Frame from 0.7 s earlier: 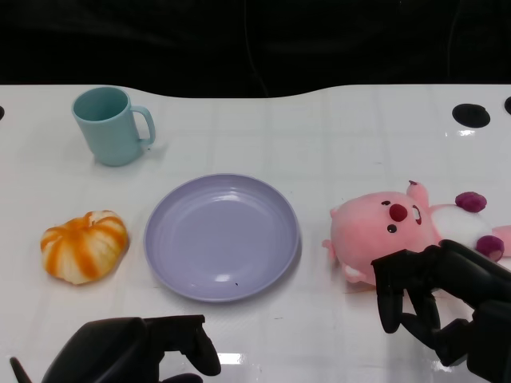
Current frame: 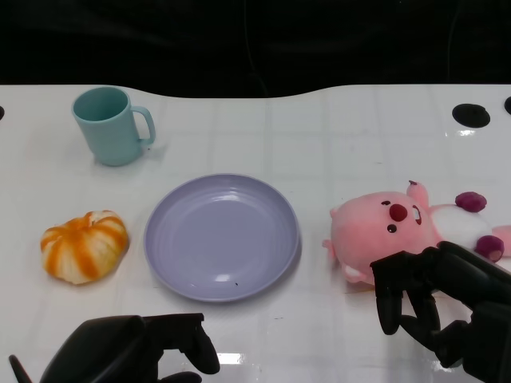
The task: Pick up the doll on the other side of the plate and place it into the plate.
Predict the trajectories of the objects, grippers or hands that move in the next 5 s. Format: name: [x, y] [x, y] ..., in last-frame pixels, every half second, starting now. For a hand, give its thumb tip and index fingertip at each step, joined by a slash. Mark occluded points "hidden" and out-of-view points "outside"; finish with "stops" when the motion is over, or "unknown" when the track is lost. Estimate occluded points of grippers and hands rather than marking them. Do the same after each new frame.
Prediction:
pink plush doll: [415, 240] [415, 240] [415, 240] [415, 240] [415, 240] [415, 241] [412, 236] [408, 235] [403, 234] [393, 219] [365, 206]
left robot hand: [198, 377]/[212, 371] [198, 377]/[212, 371] [198, 377]/[213, 371] [201, 377]/[215, 372] [203, 378]/[217, 372] [206, 379]/[220, 373] [206, 381]/[222, 377] [204, 381]/[221, 379] [202, 381]/[218, 380] [203, 381]/[220, 381] [208, 381]/[225, 381]
right robot hand: [400, 318]/[389, 332] [387, 308]/[361, 300] [385, 294]/[351, 255] [398, 275]/[368, 194] [406, 264]/[376, 162] [407, 263]/[372, 180] [398, 253]/[364, 181] [386, 247]/[359, 188] [377, 246]/[355, 200] [366, 237]/[348, 183] [339, 228]/[323, 168]

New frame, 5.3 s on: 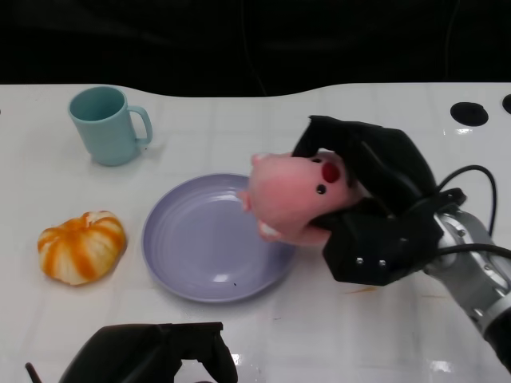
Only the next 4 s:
pink plush doll: [333, 200] [268, 206] [235, 224] [228, 219] [229, 211] stops
left robot hand: [216, 381]/[232, 381] [225, 381]/[241, 381] [229, 381]/[244, 381] [228, 381]/[244, 381] [228, 381]/[245, 381] [223, 381]/[240, 381] [219, 381]/[236, 381] [214, 381]/[230, 379] [207, 381]/[223, 379]
right robot hand: [310, 222]/[291, 160] [252, 225]/[222, 167] [224, 238]/[183, 185] [212, 240]/[174, 156] [244, 243]/[192, 144] [287, 261]/[249, 197] [363, 274]/[339, 274] [408, 299]/[394, 311] [418, 313]/[408, 328]

